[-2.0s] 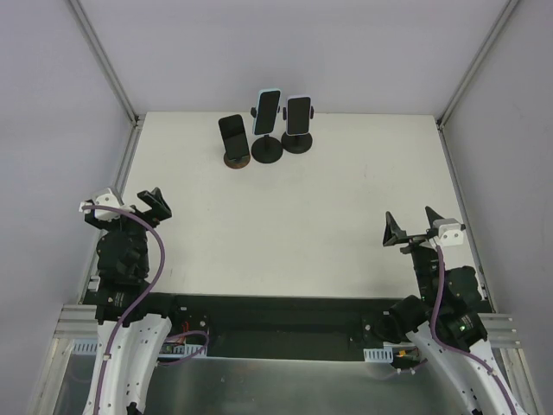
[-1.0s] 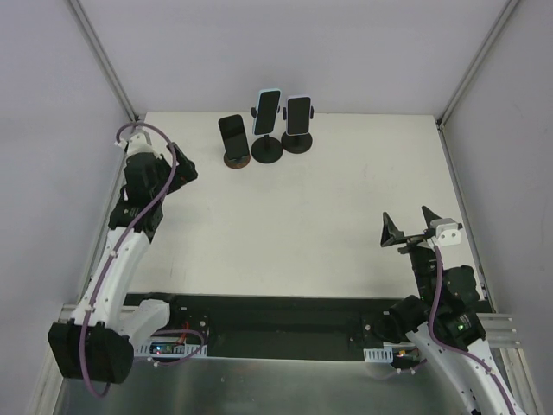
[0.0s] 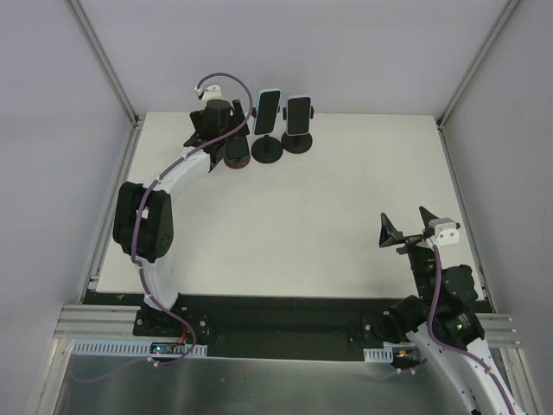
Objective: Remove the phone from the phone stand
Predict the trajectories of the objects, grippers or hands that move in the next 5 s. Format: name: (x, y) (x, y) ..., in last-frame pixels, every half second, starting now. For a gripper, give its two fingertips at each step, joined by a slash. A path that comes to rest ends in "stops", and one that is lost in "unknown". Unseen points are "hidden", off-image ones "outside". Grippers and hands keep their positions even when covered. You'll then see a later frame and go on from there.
black phone: (233, 137) (233, 137) (233, 137) (229, 140) (205, 154) (195, 171) (211, 185) (231, 204) (252, 217) (259, 223) (294, 211)
phone stand with wooden base: (235, 150) (235, 150) (235, 151) (232, 154) (220, 166) stops
robot's left gripper: (214, 128)/(242, 121) (219, 124)/(247, 120) (220, 128)/(244, 125) (218, 133)/(239, 129) (184, 150)/(207, 146) (179, 161)/(203, 158) (195, 170)/(218, 164) (218, 195)/(236, 184) (243, 211)/(259, 200) (251, 215)/(268, 204) (253, 203)/(272, 195)
robot's right gripper: (383, 212)/(419, 207) (383, 212)/(419, 207) (383, 212)/(419, 207) (383, 213)/(419, 207) (382, 213)/(418, 207) (381, 213)/(417, 207) (372, 220)/(405, 207) (313, 238)/(330, 225) (274, 243)/(289, 230) (267, 239)/(274, 233) (277, 227)/(278, 226)

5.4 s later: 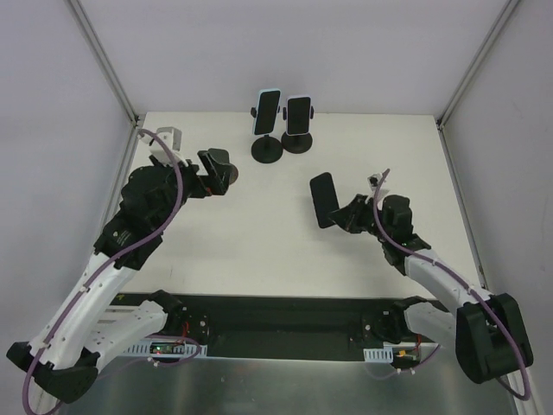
black phone: (325, 200) (358, 190) (360, 191) stops
robot's left gripper: (200, 164)/(233, 164) (170, 172)/(208, 174) (164, 170)/(202, 171) (166, 170)/(203, 172) (167, 170)/(204, 172) (167, 170)/(205, 172) (168, 170)/(205, 172) (169, 170)/(206, 173) (170, 171)/(207, 173) (176, 171)/(212, 175) (193, 170)/(226, 172)
robot's right gripper: (329, 214)/(330, 214) (361, 198)/(363, 199) (362, 197)/(364, 199) (361, 201)/(369, 207) (359, 199)/(380, 210) (335, 203)/(359, 204) (320, 208)/(343, 209) (323, 208)/(348, 209) (325, 209)/(349, 209) (327, 189)/(352, 189) (367, 194)/(398, 188)

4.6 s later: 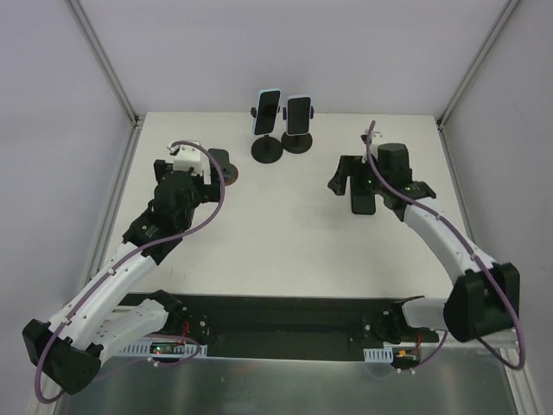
phone stand with wooden base: (223, 168) (223, 168) (223, 168) (223, 168) (223, 168) (183, 180) (151, 195) stops
robot's left gripper: (179, 172)/(215, 176) (192, 168)/(224, 168) (205, 150)/(233, 153) (209, 152)/(236, 156) (212, 153)/(231, 156) (178, 165)/(198, 165) (134, 187)/(154, 180) (137, 190)/(157, 182) (131, 185)/(161, 175) (140, 163)/(172, 151) (204, 128)/(234, 125)
robot's right gripper: (329, 184)/(355, 183) (373, 198)/(406, 192) (389, 222)/(426, 216) (394, 222)/(431, 219) (392, 223)/(428, 218) stops

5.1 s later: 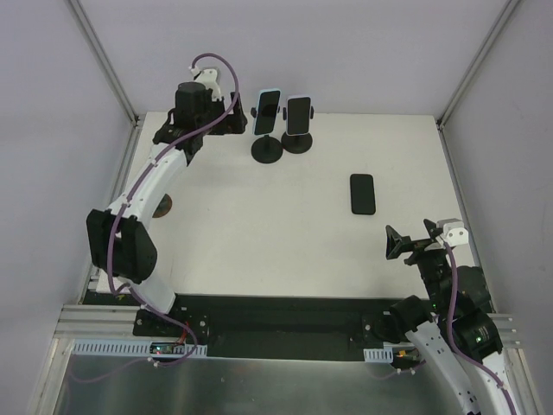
phone in light blue case: (267, 112) (267, 112) (267, 112) (260, 131) (268, 179) (271, 186) (272, 188) stops
black clamp phone stand: (267, 136) (267, 136) (267, 137) (259, 155) (263, 201) (268, 209) stops
robot's left gripper: (218, 118)/(247, 118) (246, 96)/(266, 100) (267, 98)/(272, 99) (260, 118)/(262, 118) (269, 168)/(272, 169) (270, 172)/(273, 172) (251, 160)/(285, 165) (190, 147)/(227, 156) (170, 175)/(207, 183) (165, 171)/(203, 178) (204, 175)/(235, 191)
robot's right gripper: (388, 225)/(424, 219) (386, 225)/(422, 219) (384, 225)/(420, 218) (383, 225)/(419, 218) (383, 226)/(418, 218) (380, 227)/(414, 218) (363, 222)/(394, 212) (325, 203)/(355, 194) (270, 180)/(303, 168) (255, 181)/(283, 170) (273, 181)/(277, 179)

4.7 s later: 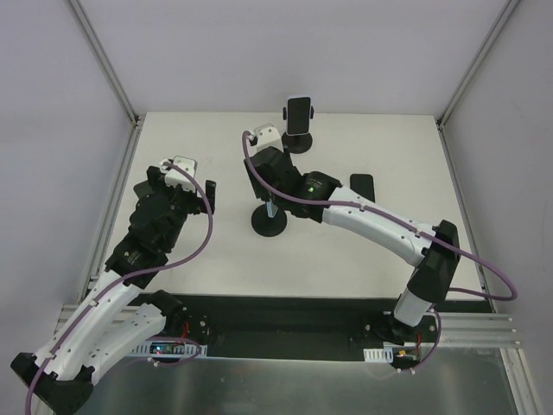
phone in light blue case: (272, 188) (276, 192) (277, 195) (276, 197) (277, 197) (277, 197) (279, 198) (280, 200) stops
black clamp phone stand: (269, 208) (270, 214) (270, 218) (268, 220) (269, 221) (272, 223) (275, 224) (276, 226) (276, 226) stops
robot's left gripper: (177, 171)/(213, 181) (224, 181)/(251, 201) (250, 192)/(270, 211) (260, 200)/(273, 211) (264, 202)/(272, 210) (271, 208)/(271, 209) (274, 211)/(275, 212) (274, 212)/(275, 213) (272, 210)/(275, 214) (270, 205)/(280, 217) (269, 205)/(279, 217)
robot's right gripper: (260, 178)/(278, 171) (275, 185)/(278, 183) (273, 193)/(276, 191) (274, 193)/(277, 191) (275, 193)/(277, 191) (273, 194)/(278, 190) (266, 186)/(280, 178) (266, 186)/(279, 179) (273, 188)/(275, 186) (272, 190)/(274, 188) (269, 193)/(271, 191)

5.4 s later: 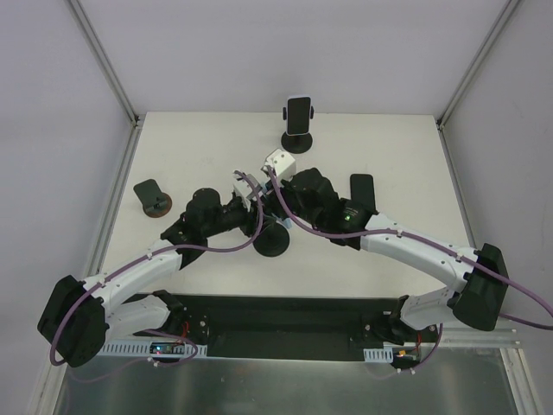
robot's right gripper: (267, 195)/(269, 193) (263, 199)/(270, 193) (264, 196)/(268, 193) (269, 197)/(271, 195) (275, 201)/(278, 200) (284, 195)/(286, 194) (286, 201)/(289, 199) (280, 205)/(282, 203) (275, 209)/(277, 207) (274, 208)/(276, 206) (268, 201)/(272, 198)

